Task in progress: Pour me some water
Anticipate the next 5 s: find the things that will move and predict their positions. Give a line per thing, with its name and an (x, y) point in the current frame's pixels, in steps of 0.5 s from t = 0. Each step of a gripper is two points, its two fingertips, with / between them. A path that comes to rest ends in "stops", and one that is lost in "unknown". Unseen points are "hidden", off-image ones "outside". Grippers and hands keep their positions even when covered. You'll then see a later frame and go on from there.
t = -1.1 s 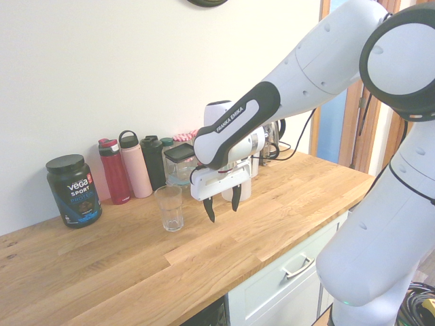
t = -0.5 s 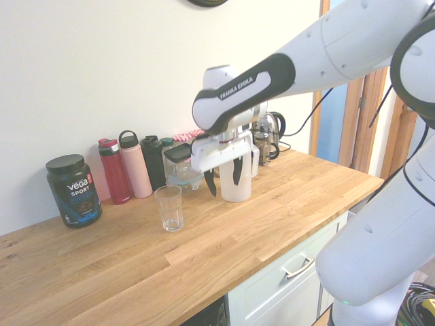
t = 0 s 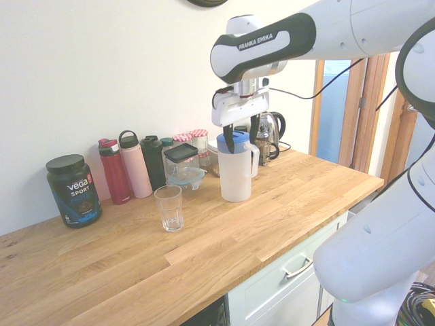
translucent pitcher with blue lid: (236, 167) (236, 167) (236, 167) (236, 167) (235, 167) (234, 165) (232, 158) (220, 164) (209, 170) (210, 177) (213, 181)
robot gripper: (232, 153)/(252, 144) (246, 148)/(265, 140) (243, 155)/(262, 147) (243, 159)/(259, 152) (245, 161)/(255, 155) (246, 158)/(252, 154) (244, 151)/(250, 147) (233, 152)/(237, 148) (222, 153)/(226, 150) (217, 157)/(221, 154) (215, 160)/(219, 156)

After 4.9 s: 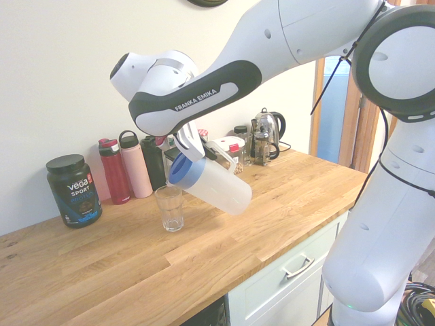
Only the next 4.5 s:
translucent pitcher with blue lid: (211, 181) (217, 181) (215, 182) (218, 174) (229, 156) (238, 153) (248, 150) (250, 154) (251, 158) (252, 162)
robot gripper: (214, 160)/(217, 156) (218, 161)/(220, 157) (215, 162)/(217, 159) (221, 154)/(224, 150) (241, 136)/(245, 133) (252, 141)/(256, 138) (262, 147)/(268, 143) (264, 153)/(271, 148) (265, 159)/(273, 153) (265, 165)/(275, 158)

